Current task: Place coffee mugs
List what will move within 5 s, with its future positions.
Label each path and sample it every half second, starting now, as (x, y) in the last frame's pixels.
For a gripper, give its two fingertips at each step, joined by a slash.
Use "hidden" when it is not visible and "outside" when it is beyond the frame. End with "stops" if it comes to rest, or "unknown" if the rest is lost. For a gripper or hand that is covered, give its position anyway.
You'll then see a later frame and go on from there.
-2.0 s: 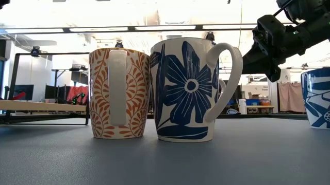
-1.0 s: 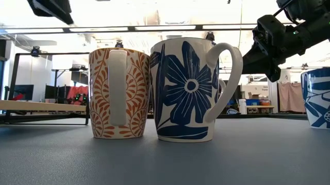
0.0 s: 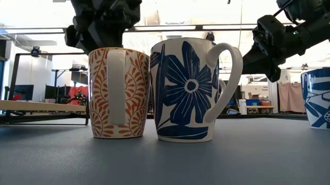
orange leaf-patterned mug: (119, 92) (117, 93) (90, 58) (31, 41) (6, 55) (4, 59) (5, 60) (7, 61) (9, 60) (7, 55) (3, 38)
robot's left gripper: (111, 86)/(118, 84) (110, 90)/(111, 90) (90, 65)/(90, 65) (25, 47)/(26, 47) outside outside outside (14, 65)/(12, 63) (13, 76)/(12, 75) outside outside

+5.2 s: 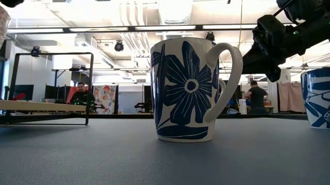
robot's left gripper: outside outside outside outside outside outside outside (48, 33)/(51, 25) (111, 60)/(117, 54) (133, 79)/(142, 70) (147, 79)/(157, 67)

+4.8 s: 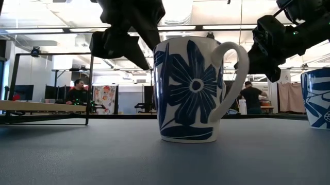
blue floral mug: (189, 89) (195, 88) (194, 87) (181, 81) (151, 68) (99, 50) (37, 37) (8, 51) (1, 54) hidden hidden
robot's left gripper: (145, 80)/(155, 69) (154, 68)/(163, 53) (160, 91)/(171, 79) (173, 87)/(176, 84) (153, 77)/(153, 77) (105, 54)/(105, 54) (52, 51)/(52, 50) (11, 64)/(10, 63) outside outside outside

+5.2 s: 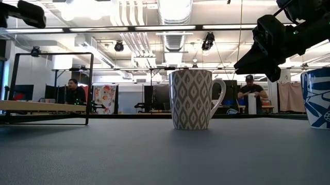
robot's left gripper: outside outside outside outside outside outside outside outside (12, 21)/(5, 20) outside outside
robot's right gripper: (232, 65)/(233, 70) (232, 65)/(233, 70) (232, 65)/(233, 70) (232, 65)/(233, 70) (232, 65)/(233, 70) (232, 65)/(233, 70) (232, 65)/(233, 70) (232, 65)/(233, 70) (232, 65)/(233, 70) (232, 65)/(233, 70) (228, 57)/(230, 63)

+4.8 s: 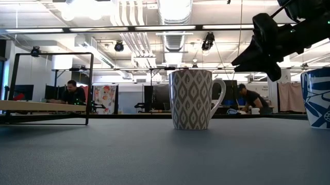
gray diamond-patterned mug: (192, 99) (192, 99) (192, 99) (192, 99) (192, 99) (174, 87) (136, 63) (91, 51) (71, 57) (72, 64) (76, 75)
robot's right gripper: (230, 62)/(232, 67) (225, 46)/(226, 53) (214, 66)/(218, 70) (192, 61)/(198, 68) (187, 89)/(193, 91) (178, 80)/(178, 80) (151, 45)/(152, 45) (114, 48)/(114, 48) (97, 52)/(97, 52) (97, 58)/(97, 59) (101, 78)/(101, 78)

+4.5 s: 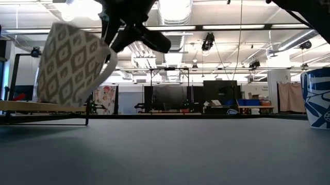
gray diamond-patterned mug: (72, 64) (76, 75) (81, 86) (85, 97) stops
blue and white star-flower mug: (323, 98) (323, 98) (323, 98) (323, 98) (323, 98) (323, 98) (323, 98) (323, 98) (291, 89) (260, 79) (209, 81)
robot's right gripper: (97, 58)/(97, 59) (101, 78)/(101, 78) (99, 78)/(106, 82) (133, 56)/(142, 61) (187, 48)/(194, 50) (285, 56)/(292, 56) (309, 70)/(317, 71) (320, 100)/(326, 101) (289, 84)/(290, 84) (237, 79)/(237, 79) (154, 75)/(155, 76)

